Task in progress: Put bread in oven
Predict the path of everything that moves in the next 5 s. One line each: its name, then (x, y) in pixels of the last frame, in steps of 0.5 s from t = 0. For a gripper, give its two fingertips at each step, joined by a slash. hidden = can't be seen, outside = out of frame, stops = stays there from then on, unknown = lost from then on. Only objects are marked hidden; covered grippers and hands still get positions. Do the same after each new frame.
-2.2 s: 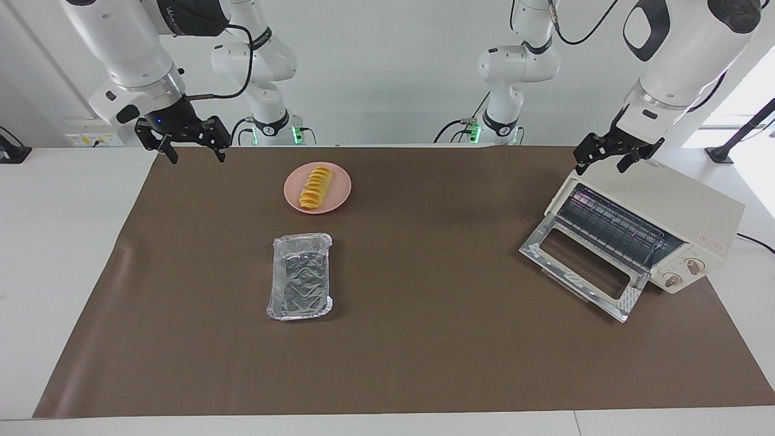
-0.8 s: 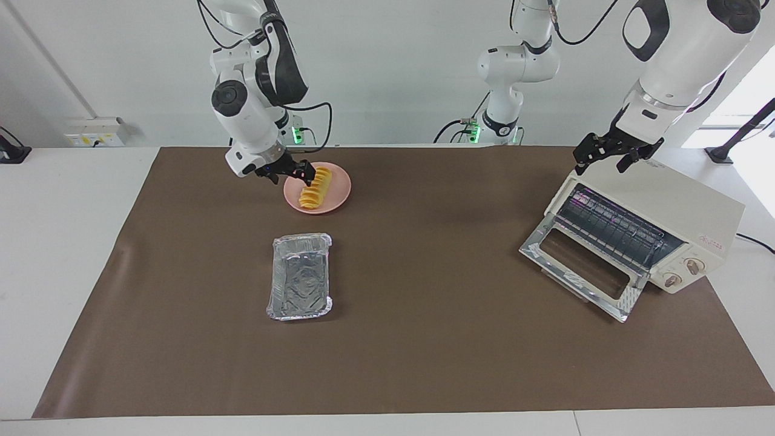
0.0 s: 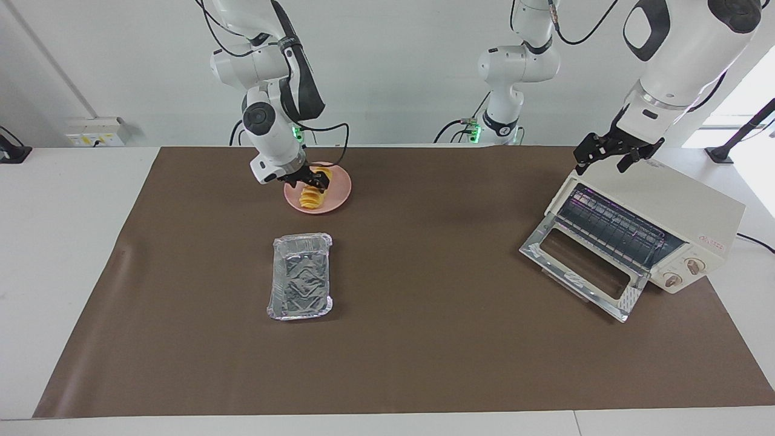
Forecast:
yellow ridged bread loaf: (316, 187) (315, 188) (311, 190) (302, 222) (309, 260) (312, 274) (312, 277) (312, 277) (311, 278) (319, 281) (394, 268)
aluminium foil tray: (300, 276) (300, 276) (300, 276) (300, 276) (300, 276) (303, 275) (304, 274) (304, 274) (303, 275) (311, 278) (389, 263)
robot's right gripper: (298, 188)/(319, 192) (308, 192)/(311, 193) (308, 183)/(310, 183) (296, 223)/(298, 223) (303, 267)/(305, 267) (307, 278)/(309, 278) (279, 278)/(304, 273) (257, 277)/(291, 271) (273, 272)/(280, 271) (286, 272)/(286, 272) (366, 249)/(367, 249)

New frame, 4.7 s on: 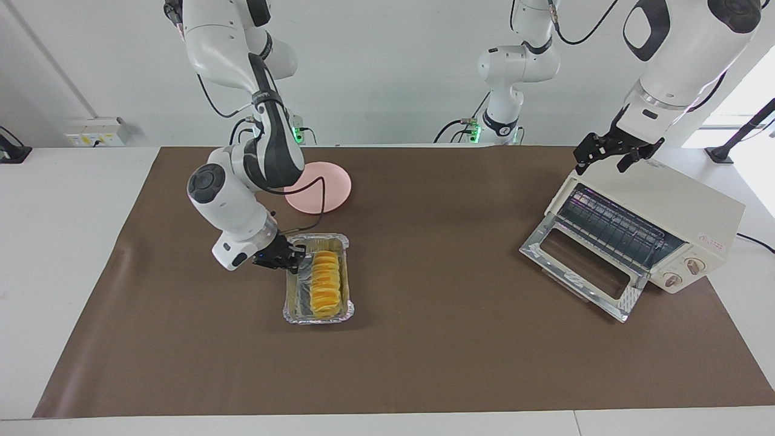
yellow ridged bread loaf: (326, 283) (439, 258) (466, 269) (456, 277) stops
aluminium foil tray: (318, 279) (435, 253) (462, 264) (453, 273) stops
robot's left gripper: (581, 172)/(620, 169) (581, 172)/(620, 169) (581, 172)/(620, 169) (581, 172)/(620, 169) (579, 171)/(618, 168) (572, 176)/(612, 175) (462, 236)/(501, 237) (420, 270)/(456, 271) (409, 267)/(443, 268) (413, 266)/(438, 264) (421, 267)/(429, 266)
robot's right gripper: (304, 268)/(305, 268) (408, 244)/(409, 244) (433, 260)/(433, 260) (427, 264)/(427, 264) (420, 264)/(432, 264) (377, 242)/(415, 240) (277, 226)/(317, 218) (235, 185)/(276, 177) (207, 172)/(250, 167) (194, 165)/(237, 161) (190, 166)/(233, 162)

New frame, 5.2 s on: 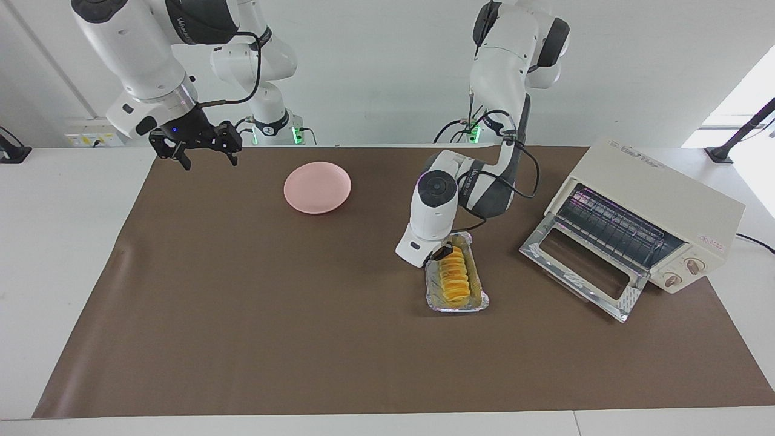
yellow ridged bread loaf: (454, 274) (505, 274) (587, 257) (609, 240) (611, 231) (612, 227) stops
aluminium foil tray: (453, 272) (501, 270) (588, 257) (612, 242) (612, 234) (614, 230) stops
robot's left gripper: (425, 266)/(425, 266) (465, 266)/(466, 266) (567, 266)/(567, 265) (589, 255)/(589, 254) (585, 240)/(585, 240) (590, 237)/(590, 236) (595, 234)/(595, 234) (597, 255)/(613, 238) (607, 246)/(636, 221) (630, 174)/(669, 163) (603, 149)/(642, 148)

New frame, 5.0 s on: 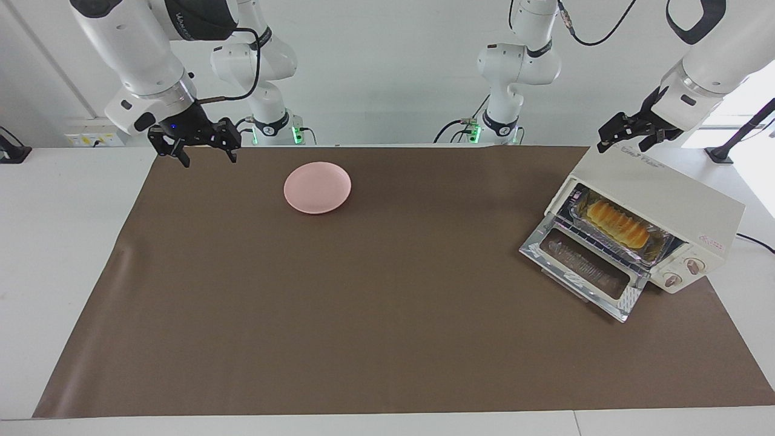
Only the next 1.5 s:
robot's left gripper: (603, 149)/(642, 148) (589, 147)/(628, 146) (588, 148)/(627, 147) (588, 154)/(627, 153)

